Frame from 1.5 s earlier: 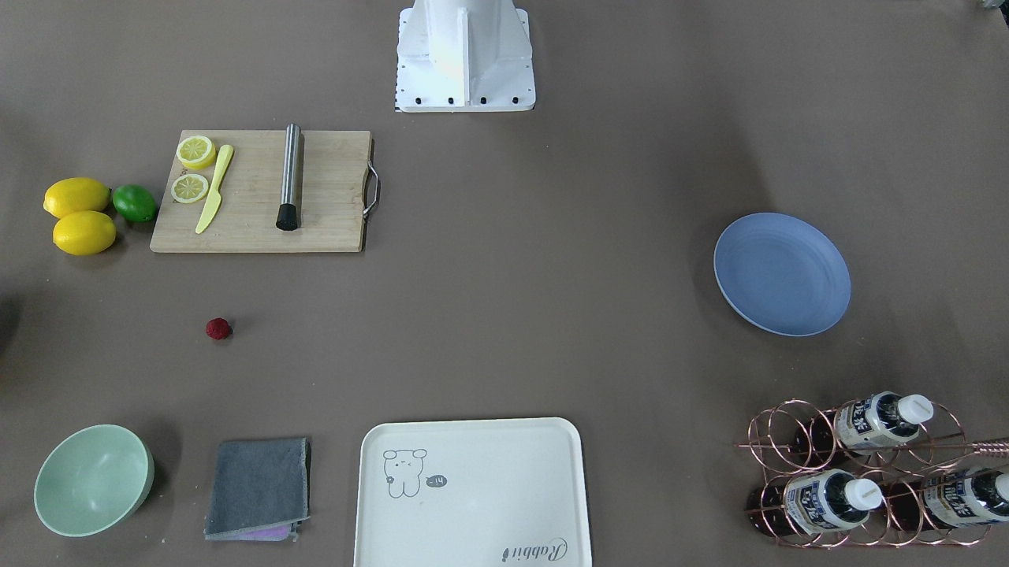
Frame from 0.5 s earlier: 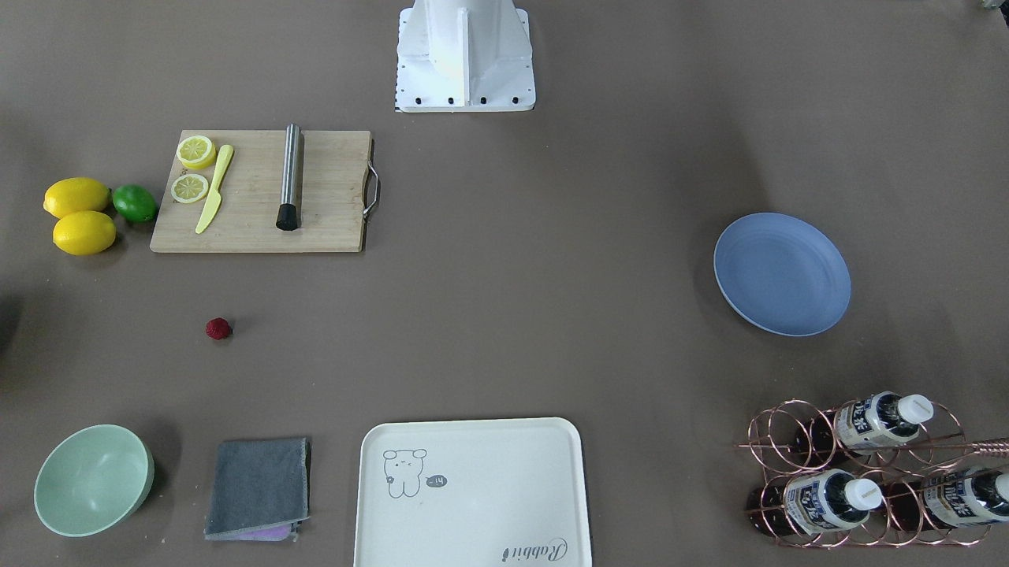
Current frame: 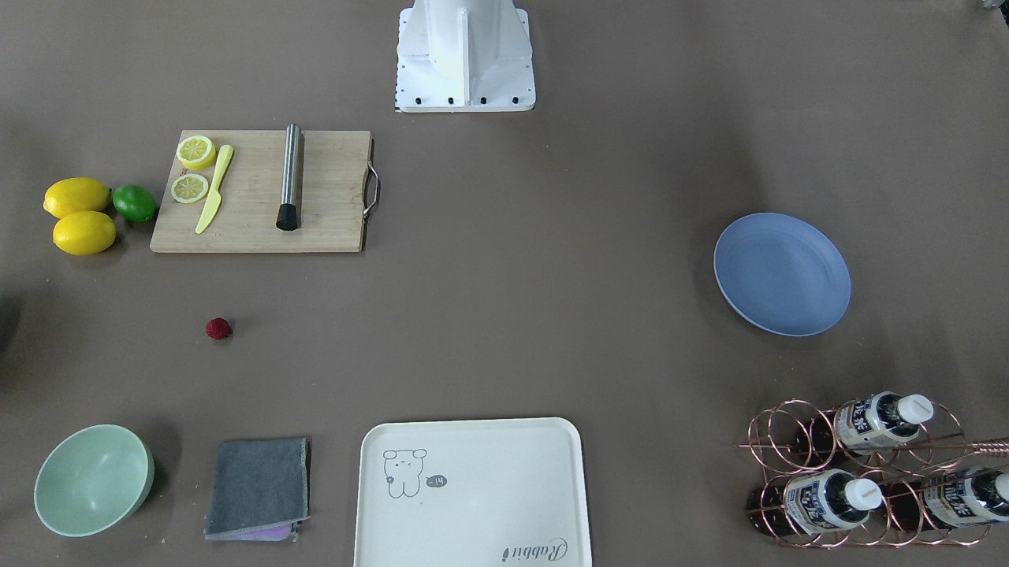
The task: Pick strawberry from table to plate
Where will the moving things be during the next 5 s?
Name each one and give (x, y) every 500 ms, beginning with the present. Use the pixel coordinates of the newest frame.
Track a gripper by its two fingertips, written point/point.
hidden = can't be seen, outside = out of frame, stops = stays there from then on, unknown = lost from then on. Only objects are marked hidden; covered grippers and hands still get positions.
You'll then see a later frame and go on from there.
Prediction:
blue plate: (782, 274) (782, 274) (782, 274) (782, 274) (782, 274) (782, 274) (782, 274) (775, 276) (765, 280) (676, 283) (565, 287)
robot's left gripper: outside outside outside outside/(986, 242) (944, 277)/(899, 267) (886, 285)/(846, 277) (871, 285)/(835, 277) (852, 285)/(822, 278) (829, 285)/(827, 284) (772, 290)/(771, 289) (644, 298)/(642, 297)
robot's right gripper: outside outside outside outside (65, 289)/outside (120, 288)/(52, 299) stops

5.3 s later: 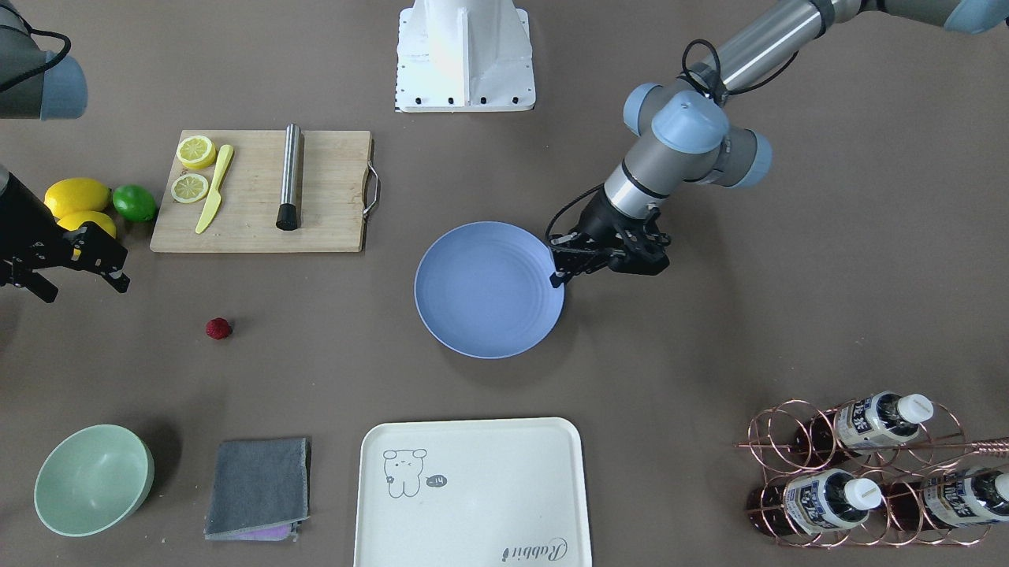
blue plate: (489, 290) (480, 290) (472, 290) stops
red strawberry: (219, 328) (219, 328) (219, 328) (219, 328) (219, 328) (219, 328) (222, 327) (227, 326) (289, 315) (359, 302) (430, 290)
robot's left gripper: (556, 286)/(555, 286) (531, 281)/(528, 281) (562, 291)/(536, 289) (731, 284)/(680, 276) (957, 266)/(900, 250) outside/(1005, 230) outside outside outside outside outside
robot's right gripper: (124, 288)/(58, 297) (132, 287)/(67, 296) (147, 286)/(83, 295) (199, 290)/(138, 295) (231, 306)/(173, 307) (244, 331)/(190, 334) (235, 333)/(199, 334) (242, 331)/(222, 332) (308, 326)/(287, 326) (410, 301)/(390, 299) (450, 295)/(430, 293)

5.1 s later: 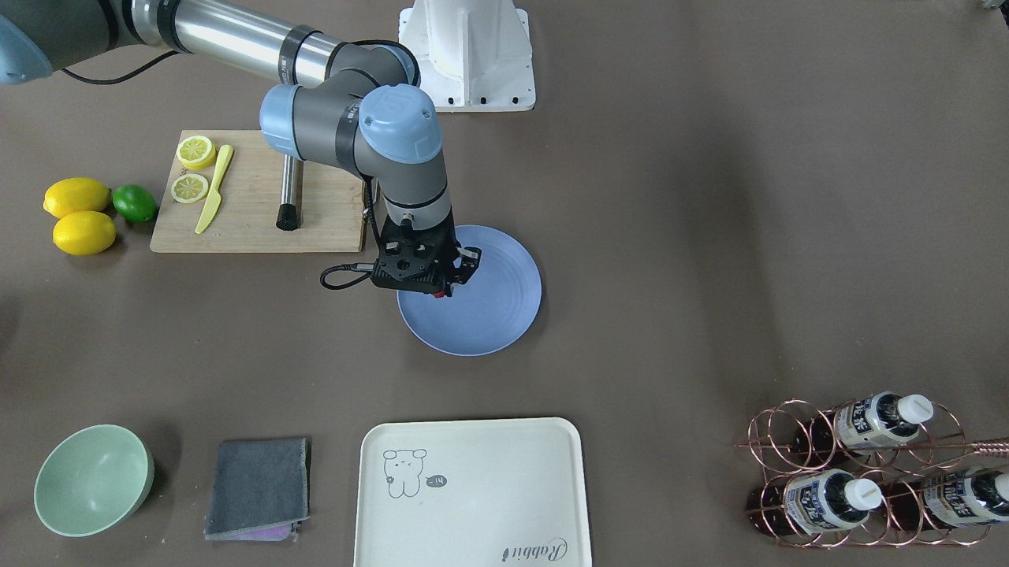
red strawberry: (440, 288) (457, 281) (464, 283) (470, 286) hidden hidden hidden (471, 287) stops
robot's right gripper: (452, 294)/(433, 292) (470, 287)/(451, 284) (481, 292)/(463, 290) (485, 292)/(466, 290) (488, 293)/(457, 289) (488, 304)/(432, 297) (372, 333)/(308, 329) (167, 316)/(91, 321) outside outside outside

